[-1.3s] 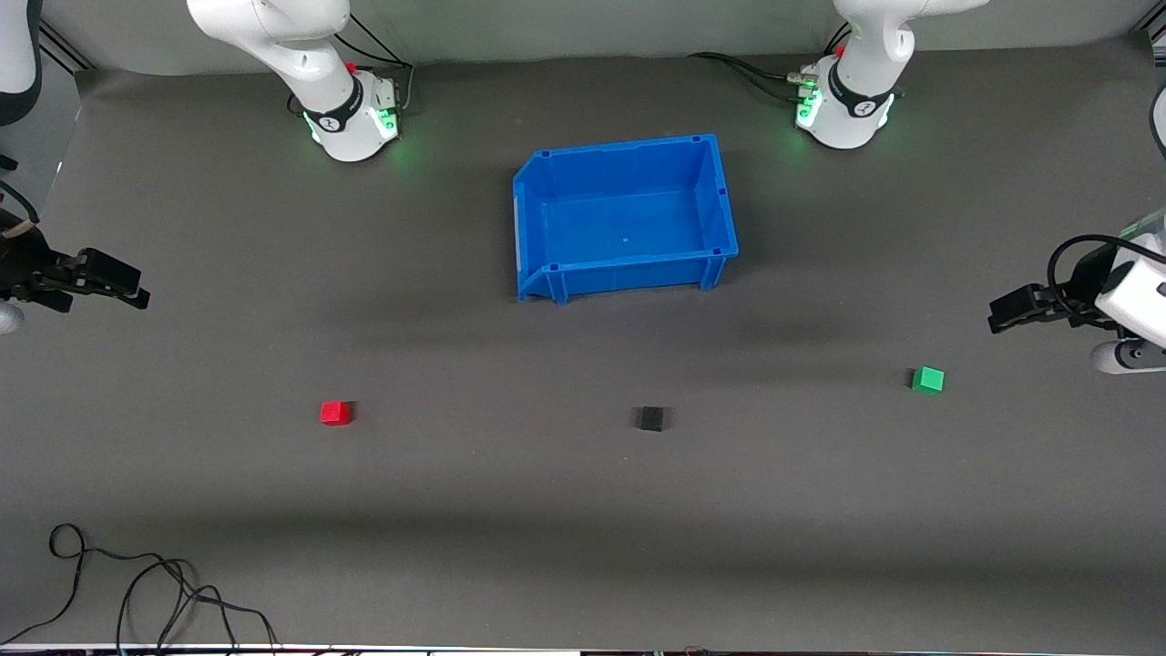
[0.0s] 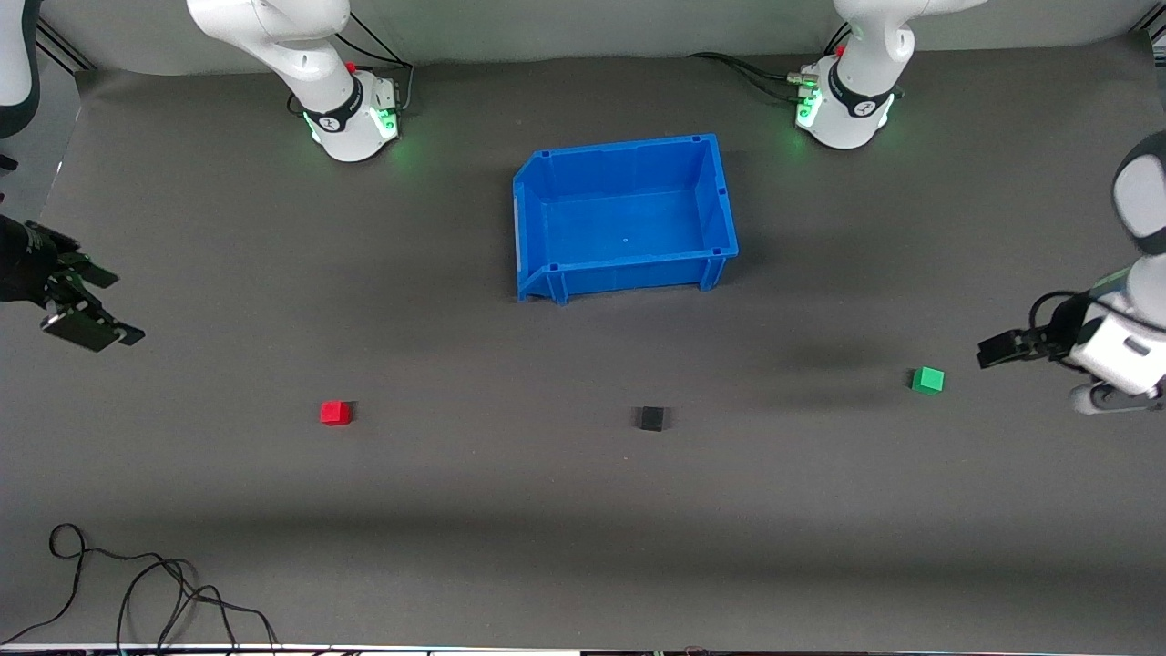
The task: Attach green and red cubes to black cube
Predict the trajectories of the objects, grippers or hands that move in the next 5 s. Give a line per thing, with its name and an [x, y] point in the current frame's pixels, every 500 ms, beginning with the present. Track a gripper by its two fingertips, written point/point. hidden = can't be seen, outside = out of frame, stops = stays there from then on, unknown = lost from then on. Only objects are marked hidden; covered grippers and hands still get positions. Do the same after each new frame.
red cube: [335, 414] [335, 414] [335, 414] [335, 414] [335, 414] [335, 415] [336, 422] [381, 426] [479, 423] [554, 417] [592, 414]
green cube: [927, 379] [927, 379] [927, 379] [927, 379] [927, 379] [925, 385] [876, 405] [797, 409] [713, 403] [684, 413] [682, 421]
robot's left gripper: [982, 362]/[1044, 355] [939, 386]/[988, 380] [907, 384]/[951, 386] [902, 379]/[940, 382] [909, 381]/[935, 383] [921, 393]/[940, 391] [865, 418]/[877, 403] [789, 428]/[794, 409] [700, 411]/[701, 391] [688, 425]/[688, 406] [682, 434]/[682, 415]
robot's right gripper: [116, 285]/[138, 338] [178, 297]/[169, 362] [245, 354]/[238, 411] [308, 389]/[303, 438] [336, 398]/[331, 445] [339, 405]/[336, 439] [338, 413]/[336, 434] [379, 421]/[377, 442] [484, 416]/[481, 439] [565, 411]/[561, 433] [599, 408]/[594, 428]

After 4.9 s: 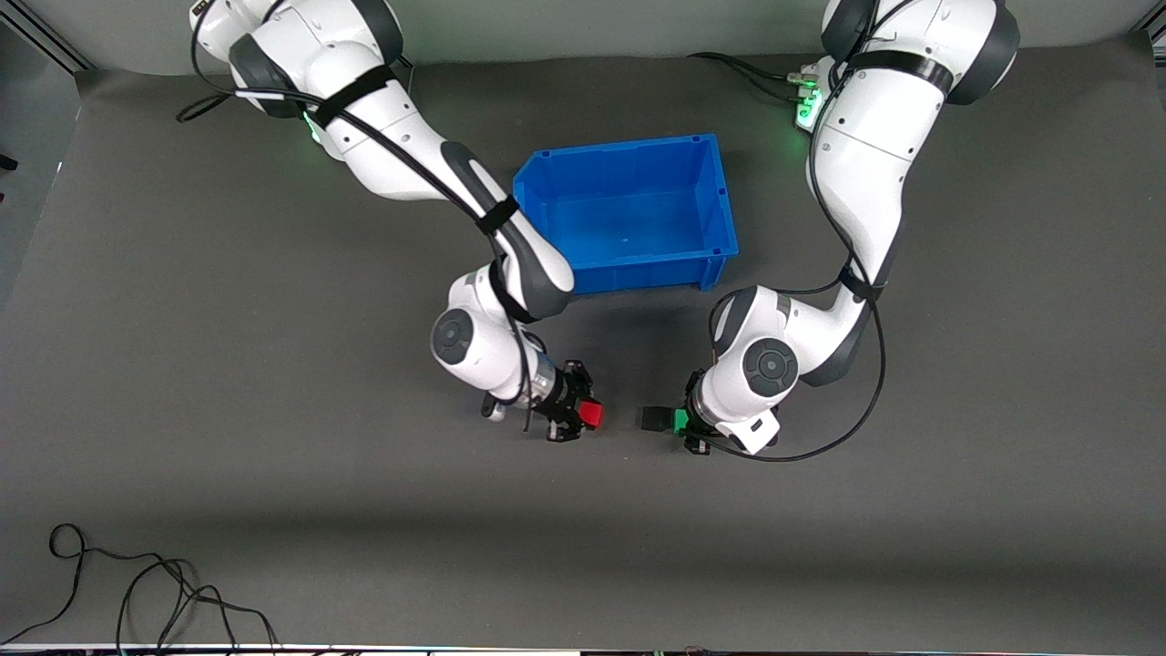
red cube: [588, 414] [608, 414] [624, 413] [630, 413] stops
robot's left gripper: [682, 434]/[682, 415] [679, 435]/[679, 416] [673, 431]/[674, 413] [675, 445]/[676, 401] [742, 472]/[742, 420] [877, 450]/[900, 400] [975, 391]/[1033, 372] [992, 317]/[1064, 311] [1001, 268]/[1078, 265] [1002, 276]/[1080, 274] [1003, 281]/[1080, 279]
robot's right gripper: [596, 408]/[591, 428] [615, 411]/[610, 431] [630, 406]/[626, 425] [634, 407]/[630, 426] [640, 408]/[636, 427] [638, 401]/[631, 447] [607, 402]/[608, 453] [489, 374]/[513, 427] [312, 335]/[359, 376] [158, 301]/[219, 320] [74, 303]/[144, 303]

